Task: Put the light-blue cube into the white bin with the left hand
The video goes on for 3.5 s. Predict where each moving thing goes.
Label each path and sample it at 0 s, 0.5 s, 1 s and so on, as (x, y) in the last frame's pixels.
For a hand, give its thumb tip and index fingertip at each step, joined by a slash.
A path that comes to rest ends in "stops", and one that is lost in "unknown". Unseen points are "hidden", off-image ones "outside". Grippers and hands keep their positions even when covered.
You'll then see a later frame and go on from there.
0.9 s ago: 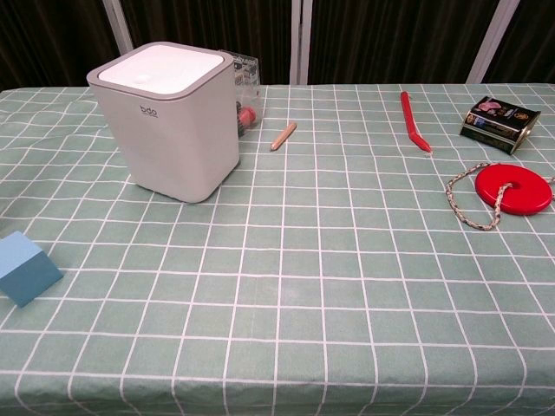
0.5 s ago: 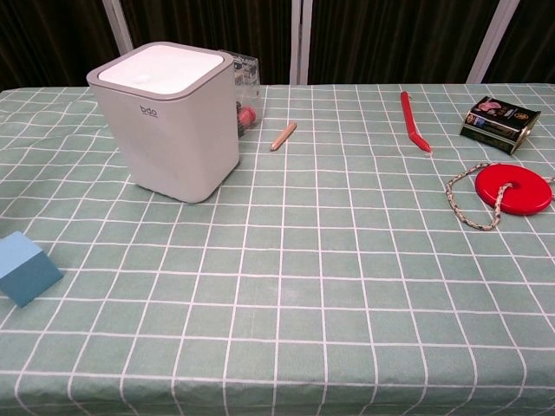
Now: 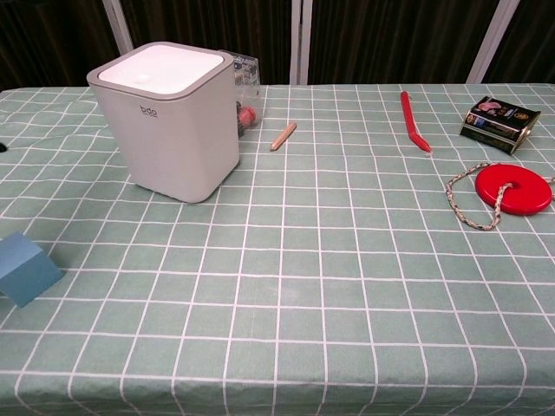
light-blue cube: (21, 269) (21, 269) (21, 269) (21, 269) (21, 269) (21, 261) (15, 115) (96, 49)
white bin lid: (161, 69) (161, 69) (176, 44) (186, 29) stops
left robot hand: (7, 148)/(35, 0) (118, 157)/(160, 75) outside outside (0, 283)/(43, 216) (10, 288)/(43, 236) (8, 141)/(28, 96) (79, 51)/(105, 0)

